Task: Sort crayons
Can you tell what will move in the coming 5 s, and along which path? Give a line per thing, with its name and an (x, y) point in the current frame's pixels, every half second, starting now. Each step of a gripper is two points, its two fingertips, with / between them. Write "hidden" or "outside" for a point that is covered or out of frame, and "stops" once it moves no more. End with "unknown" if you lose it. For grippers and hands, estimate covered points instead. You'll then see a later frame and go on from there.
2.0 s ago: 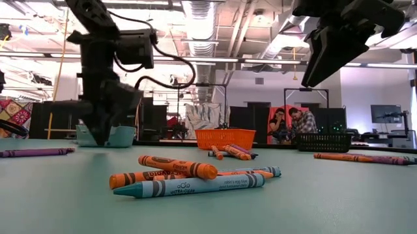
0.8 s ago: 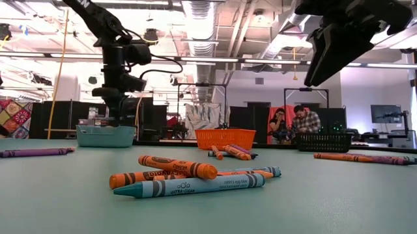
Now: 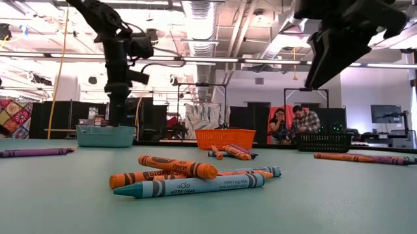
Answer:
purple crayon: (336, 153) (336, 153) (336, 153) (336, 153) (336, 153) (336, 153) (331, 152) (316, 141) (303, 127) (314, 126) hidden
robot's left gripper: (125, 113)/(124, 116) (155, 99)/(152, 99) (174, 81)/(165, 80) (177, 61)/(162, 56) (175, 63)/(159, 57) (173, 60)/(157, 54) (176, 59)/(161, 54) stops
robot's right gripper: (314, 88)/(308, 87) (333, 102)/(329, 99) (341, 133)/(337, 128) (333, 143)/(330, 140) (331, 149)/(328, 147) (331, 161)/(328, 158) (329, 159)/(328, 159) (302, 138)/(302, 138) (296, 125)/(296, 125) (313, 125)/(313, 125) (321, 126)/(322, 125)

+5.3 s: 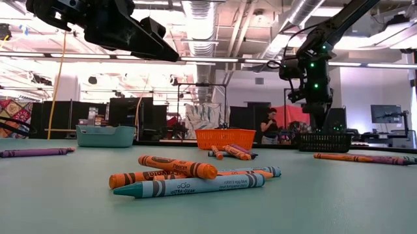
robot's left gripper: (176, 58)/(162, 52) (175, 61)/(162, 56) (174, 70)/(163, 68) (170, 77)/(159, 74) (104, 123)/(90, 123) (33, 118)/(0, 109) (47, 94)/(24, 80) (65, 93)/(48, 83) (132, 116)/(120, 121) (159, 117)/(149, 123) (159, 119)/(150, 124)
robot's right gripper: (321, 128)/(322, 125) (312, 117)/(314, 114) (310, 94)/(307, 98) (345, 35)/(320, 50) (322, 81)/(299, 85) (285, 89)/(270, 89) (249, 103)/(247, 102) (276, 125)/(274, 122) (335, 141)/(332, 137) (329, 140)/(327, 135) (344, 140)/(340, 137)

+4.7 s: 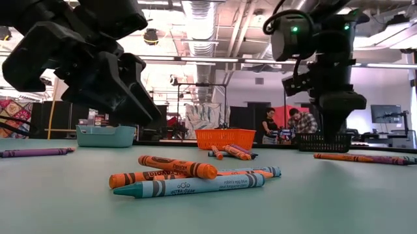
purple crayon: (353, 155) (353, 155) (353, 155) (353, 155) (339, 150) (319, 134) (315, 129) hidden hidden hidden hidden
robot's left gripper: (159, 118)/(150, 123) (159, 119)/(150, 124) (158, 120)/(148, 125) (157, 121)/(146, 126) (158, 120)/(147, 125) (163, 120)/(153, 126) (163, 120)/(153, 126) (163, 121)/(153, 126) (154, 130)/(144, 135) (85, 157)/(61, 161) outside
robot's right gripper: (329, 140)/(327, 135) (346, 141)/(342, 138) (341, 144)/(337, 141) (353, 159)/(349, 155) (344, 157)/(343, 157) (307, 128)/(307, 128) (314, 126)/(314, 126) (315, 130)/(318, 128) (305, 120)/(309, 118) (284, 94)/(286, 93) (273, 83)/(272, 83)

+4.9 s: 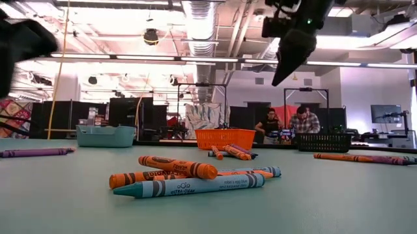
teal crayon: hidden hidden hidden hidden hidden hidden (69, 96) (111, 73) (116, 93) (111, 114) (104, 132)
robot's left gripper: (3, 98)/outside outside outside outside outside outside (82, 91)/(82, 91) (113, 75)/(113, 75) (121, 91)/(121, 91) (111, 119)/(111, 119) (103, 132)/(102, 133)
robot's right gripper: (274, 84)/(273, 85) (265, 76)/(261, 77) (262, 67)/(256, 69) (263, 65)/(257, 67) (265, 66)/(258, 67) (265, 66)/(258, 67) (269, 70)/(262, 70) (271, 72)/(265, 73) (283, 69)/(275, 71) (305, 92)/(295, 92) (310, 87)/(298, 87)

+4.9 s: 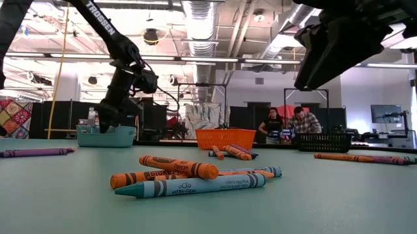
robot's left gripper: (103, 132)/(102, 133) (103, 128)/(101, 131) (114, 110)/(112, 113) (129, 88)/(128, 90) (127, 77)/(122, 77) (107, 51)/(98, 47) (103, 35)/(81, 29) (158, 109)/(131, 112) (173, 153)/(148, 155) (165, 167)/(145, 169) (153, 168)/(151, 168)
robot's right gripper: (310, 87)/(298, 87) (307, 87)/(297, 86) (307, 86)/(296, 86) (306, 87)/(296, 86) (300, 89)/(291, 88) (287, 93)/(282, 92) (287, 93)/(281, 92) (293, 89)/(285, 89) (304, 85)/(293, 85) stops

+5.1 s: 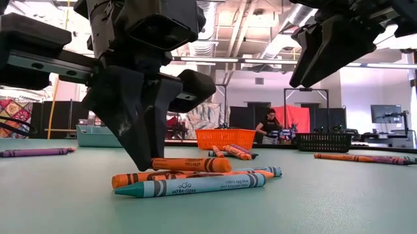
orange crayon: (186, 164) (189, 125) hidden hidden hidden hidden hidden (223, 25) (225, 76) (229, 114) (228, 133)
robot's left gripper: (153, 168)/(152, 168) (163, 134)/(163, 134) (201, 6)/(201, 6) outside outside outside outside (185, 50)/(175, 51) (139, 117)/(123, 120) (157, 100)/(143, 98) (152, 98)/(137, 96)
robot's right gripper: (304, 85)/(294, 85) (300, 85)/(290, 83) (250, 24)/(244, 24) outside outside outside outside (213, 14)/(213, 14) (219, 72)/(219, 72) (219, 109)/(219, 109) (222, 130)/(223, 130)

